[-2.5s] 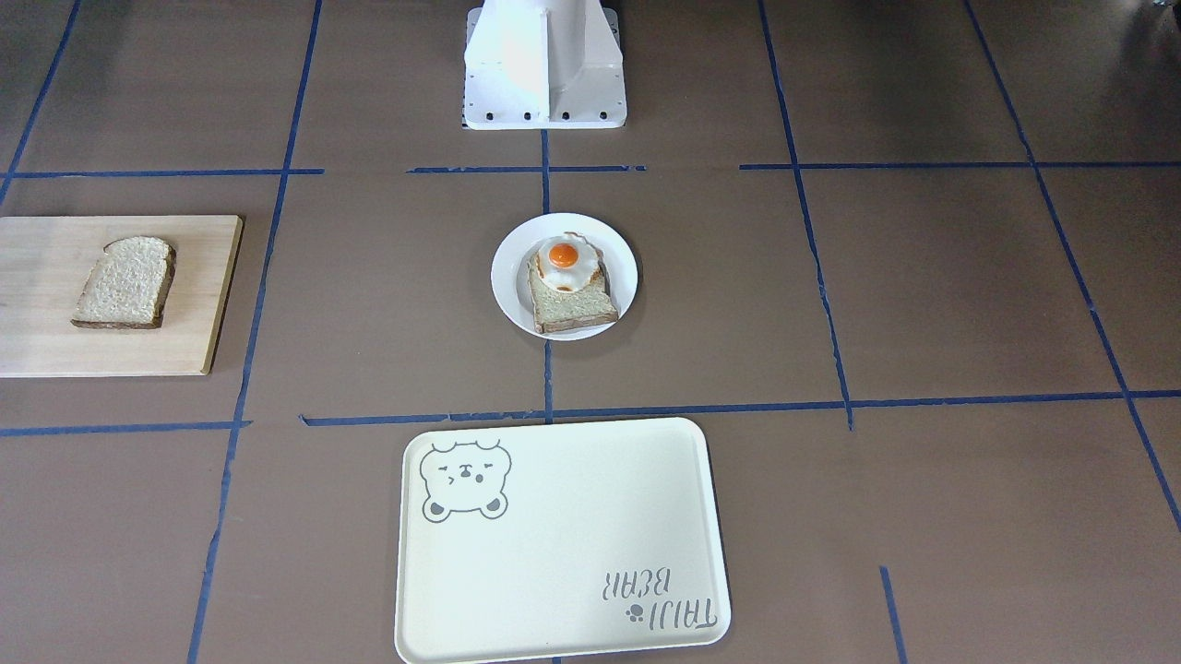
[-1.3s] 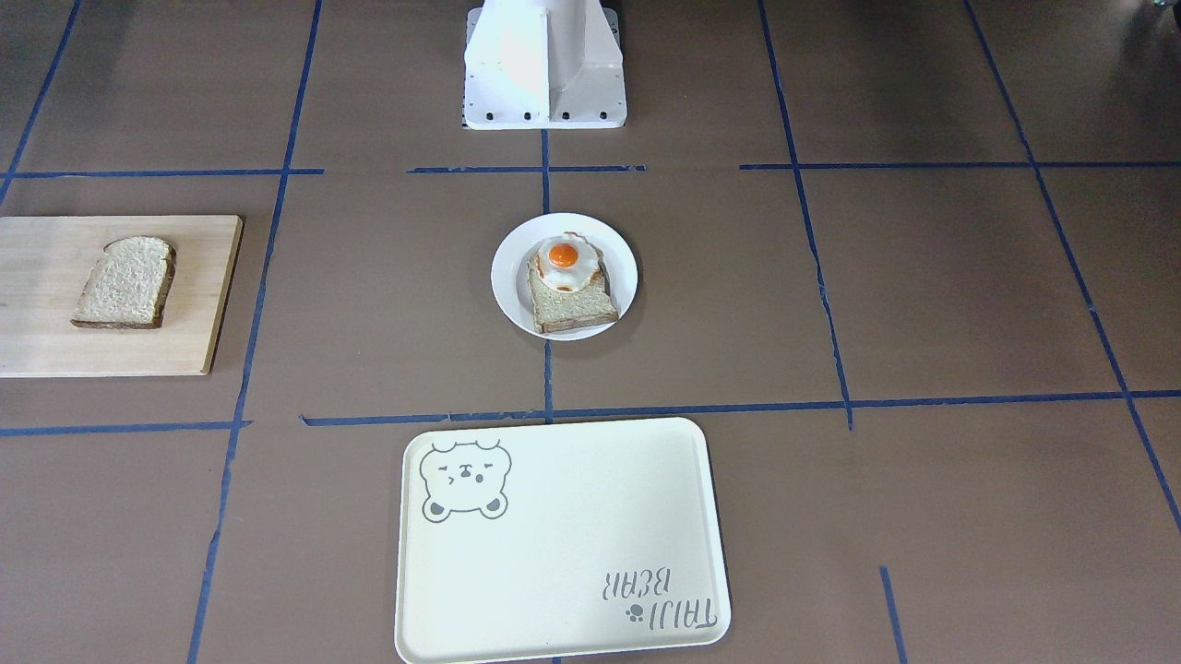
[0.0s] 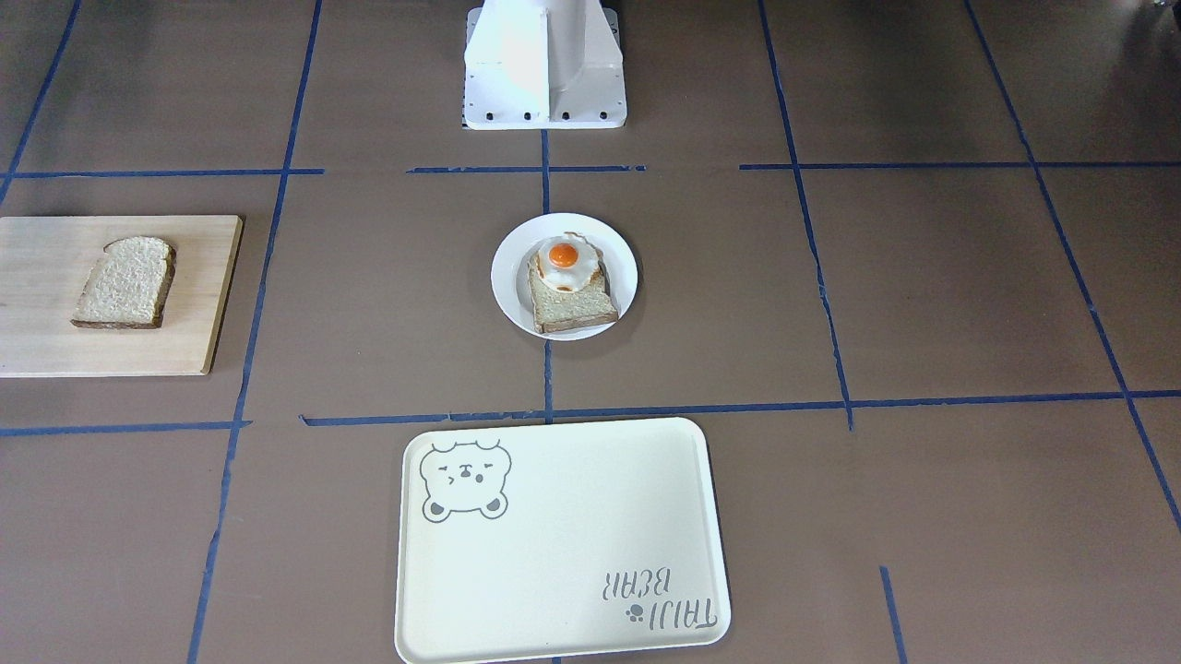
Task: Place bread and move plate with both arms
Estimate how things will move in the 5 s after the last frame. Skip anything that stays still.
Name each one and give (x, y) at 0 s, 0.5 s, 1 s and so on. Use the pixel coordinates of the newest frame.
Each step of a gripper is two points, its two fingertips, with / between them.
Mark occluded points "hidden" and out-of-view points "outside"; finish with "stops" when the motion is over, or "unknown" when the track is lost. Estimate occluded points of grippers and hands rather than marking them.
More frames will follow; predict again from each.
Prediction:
robot's right gripper: outside outside (52, 268)/outside (106, 271)/(42, 273) (116, 274)/(52, 276) (114, 275)/(51, 277) (120, 276)/(57, 278) (127, 276)/(66, 279) (120, 280)/(81, 282) (114, 280)/(90, 281) (106, 280)/(99, 280)

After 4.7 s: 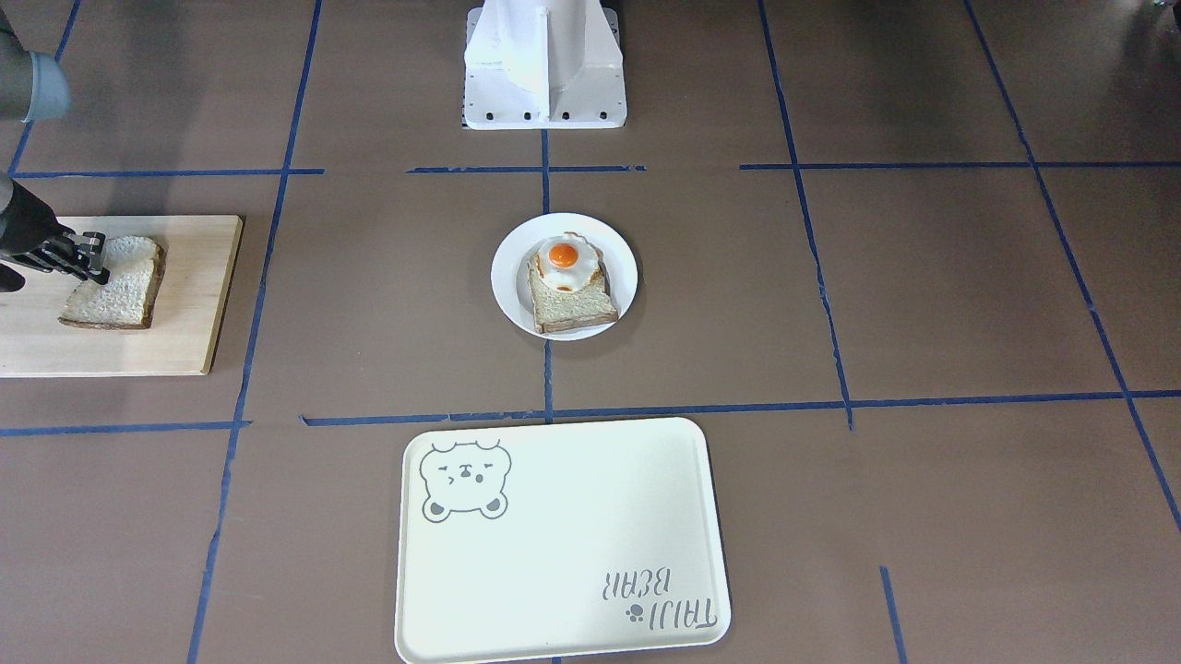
plain bread slice: (114, 282) (122, 283) (130, 285) (169, 285) (328, 274) (487, 262) (535, 262) (554, 267) (567, 271) stops
robot's right gripper: (106, 280)/(98, 280) (109, 278)/(102, 279) (102, 272)/(96, 273) (133, 276)/(128, 277) (297, 278)/(292, 279) (465, 248)/(461, 250) (512, 251)/(508, 254) (537, 252)/(533, 254) (543, 261)/(539, 264) (545, 258)/(540, 261) (551, 248)/(520, 270)

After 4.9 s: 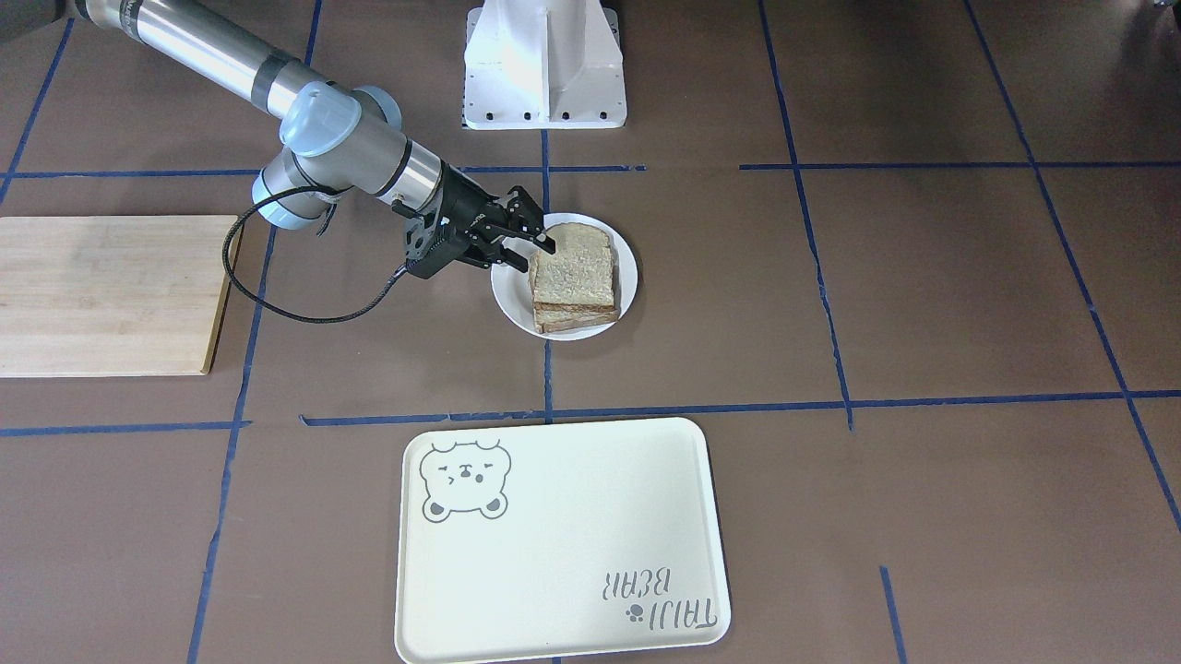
robot's left gripper: outside outside outside/(1164, 260) (1092, 296)/(1034, 296) (979, 303)/(936, 304) (826, 305)/(791, 307) (707, 286)/(683, 286) (658, 274)/(638, 273) (642, 283)/(623, 281) (630, 277)/(615, 275) (617, 269)/(602, 267)
robot's right gripper: (550, 252)/(531, 265) (516, 268)/(470, 297) (398, 345)/(344, 367) (276, 362)/(206, 384) (144, 310)/(54, 332) (1, 264)/outside outside outside outside outside outside

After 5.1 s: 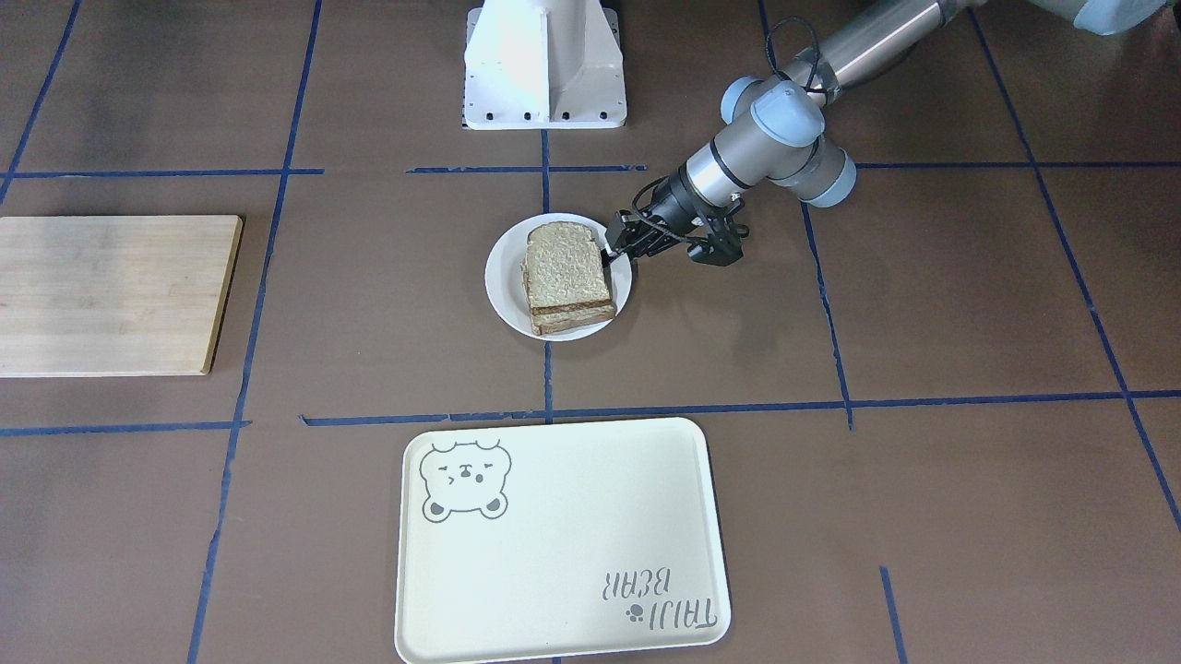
plain bread slice: (567, 267) (556, 271) (550, 290) (550, 346) (552, 431) (555, 516) (563, 523) stops
round white plate: (557, 277) (549, 278) (545, 295) (546, 349) (549, 430) (552, 512) (559, 523) stops
bread slice with egg topping: (567, 290) (559, 294) (554, 312) (557, 367) (562, 449) (568, 530) (575, 539) stops
robot's left gripper: (613, 267)/(600, 265) (603, 262)/(598, 261) (591, 268)/(589, 267) (578, 293)/(576, 293) (559, 374)/(558, 374) (577, 455)/(576, 456) (585, 472)/(583, 473) (622, 449)/(603, 469) (711, 423)/(680, 443) (867, 386)/(810, 402) (1071, 344)/(993, 349)

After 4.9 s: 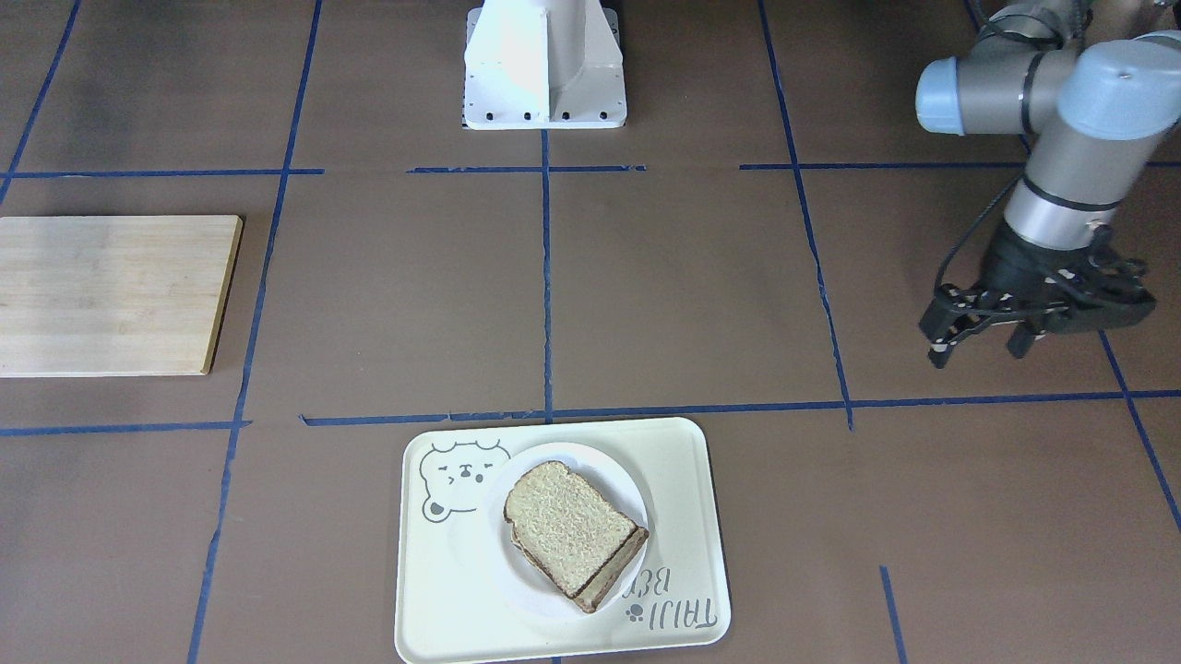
robot's left gripper: (1009, 356)/(936, 365) outside/(1149, 301) outside outside outside stops

